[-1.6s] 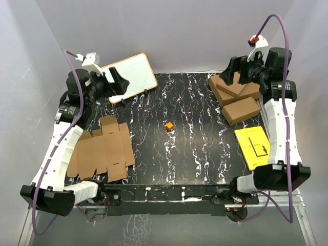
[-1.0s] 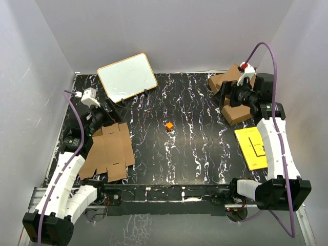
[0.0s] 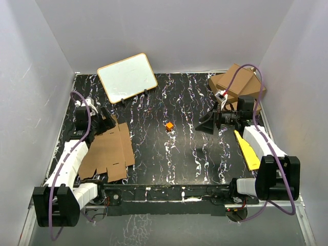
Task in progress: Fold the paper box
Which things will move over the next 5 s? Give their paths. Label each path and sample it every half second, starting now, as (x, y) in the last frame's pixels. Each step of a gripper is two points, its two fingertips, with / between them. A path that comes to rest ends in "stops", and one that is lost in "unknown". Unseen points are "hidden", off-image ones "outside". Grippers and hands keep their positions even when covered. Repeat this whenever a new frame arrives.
unfolded brown cardboard box blank: (100, 149) (100, 149) (100, 149) (101, 149) (102, 150) (111, 148) (125, 147) (137, 142) (152, 139) (160, 141) (161, 141)
small orange cube: (169, 126) (169, 126) (169, 126) (169, 126) (169, 126) (169, 126) (169, 126) (169, 126) (180, 124) (190, 123) (190, 122)
robot's left gripper: (102, 128)/(115, 122) (96, 112)/(105, 108) (95, 118)/(105, 119) (101, 121)/(108, 120) (106, 120)/(111, 120) (114, 117)/(115, 117) (127, 116)/(128, 115) (138, 110)/(138, 109) (151, 109)/(152, 109) (152, 112)/(163, 108) (133, 107)/(147, 107)
robot's right gripper: (195, 128)/(198, 120) (189, 131)/(193, 122) (188, 132)/(193, 123) (189, 132)/(194, 123) (189, 131)/(194, 123) (189, 131)/(194, 123) (188, 132)/(193, 124) (187, 132)/(192, 125) stops

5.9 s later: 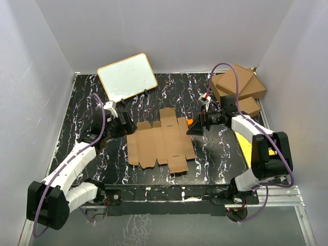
robot's left gripper: (121, 131)/(136, 127) (118, 137)/(132, 132) (119, 139)/(132, 133) (118, 139)/(131, 132) (117, 138)/(127, 130) (120, 139)/(129, 132) (121, 143)/(129, 135) (123, 144)/(130, 137) (125, 144)/(130, 138) (128, 144)/(132, 139) (132, 141)/(136, 138)
robot's right gripper: (186, 132)/(190, 126) (186, 132)/(190, 126) (186, 131)/(190, 124) (187, 135)/(190, 127) (187, 136)/(188, 126) (186, 134)/(191, 129) (186, 135)/(191, 134) (189, 135)/(192, 135) (189, 136)/(191, 137) (187, 138)/(189, 138) (186, 138)/(189, 138)

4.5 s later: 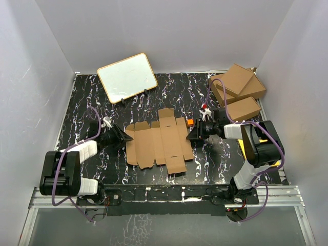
unfolded brown cardboard box blank: (159, 141) (160, 141) (160, 141) (158, 136) (155, 121) (160, 121) (161, 121) (161, 120) (161, 119) (160, 121) (159, 124)
robot's left gripper: (128, 143)/(133, 139) (133, 141)/(136, 138) (132, 140)/(134, 139) (131, 131)/(131, 130) (131, 107)/(131, 107) (137, 107)/(137, 108) (138, 108)/(138, 109) (138, 108)/(138, 109) (138, 107)/(139, 108) (138, 107)/(138, 108) (137, 112)/(137, 113)
robot's right gripper: (186, 138)/(189, 138) (186, 138)/(189, 138) (186, 138)/(189, 138) (184, 135)/(188, 134) (191, 113)/(192, 98) (177, 97)/(177, 80) (173, 103)/(173, 92) (172, 112)/(171, 100) (171, 109)/(170, 104) (170, 109)/(170, 107) (174, 107)/(174, 94)

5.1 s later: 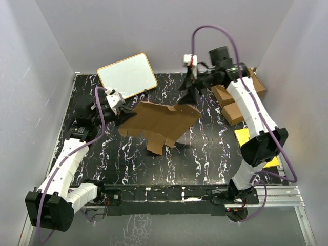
unfolded brown cardboard box blank: (159, 125) (159, 125) (159, 125) (160, 125) (160, 125) (161, 125) (161, 127) (161, 128) (160, 128) (159, 128) (156, 131)
robot's right gripper: (178, 102)/(179, 90) (215, 97)/(219, 94) (202, 112)/(204, 110) (203, 112)/(204, 109) (205, 107)/(206, 106) (200, 112)/(201, 110) (196, 118)/(197, 115) (200, 116)/(202, 112) (198, 117)/(199, 113) (195, 121)/(196, 116) (191, 127)/(191, 123)

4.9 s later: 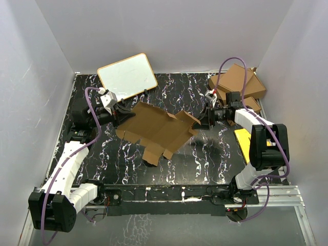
unfolded brown cardboard box blank: (156, 131) (155, 132) (155, 133) (155, 133) (154, 133) (154, 134) (153, 136) stops
robot's right gripper: (191, 127)/(192, 123) (191, 129)/(191, 125) (191, 132)/(191, 128) (191, 133)/(190, 129) (190, 135)/(190, 131) (187, 136)/(187, 136) (186, 138)/(186, 136) (185, 141)/(185, 140) (181, 142)/(181, 142) (183, 139)/(183, 137) (193, 133)/(195, 127)

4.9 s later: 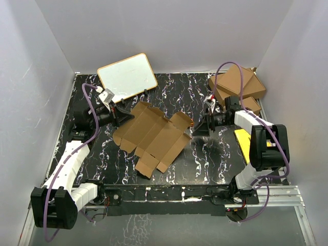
unfolded brown cardboard box blank: (153, 138) (153, 138) (152, 138) (151, 136) (152, 129) (154, 122) (156, 122) (159, 124) (161, 127) stops
robot's left gripper: (134, 115)/(134, 115) (134, 115)/(135, 115) (134, 115)/(135, 115) (132, 112)/(133, 112) (134, 110)/(135, 110) (139, 103)/(139, 103) (143, 107)/(143, 107) (146, 108)/(146, 108) stops
robot's right gripper: (192, 134)/(194, 128) (197, 126)/(199, 118) (187, 120)/(191, 109) (198, 123)/(203, 116) (177, 131)/(178, 125) (164, 122)/(169, 121) (161, 119)/(166, 119) (160, 117)/(164, 119) (176, 114)/(180, 103) (171, 109)/(173, 96) (168, 106)/(168, 105)

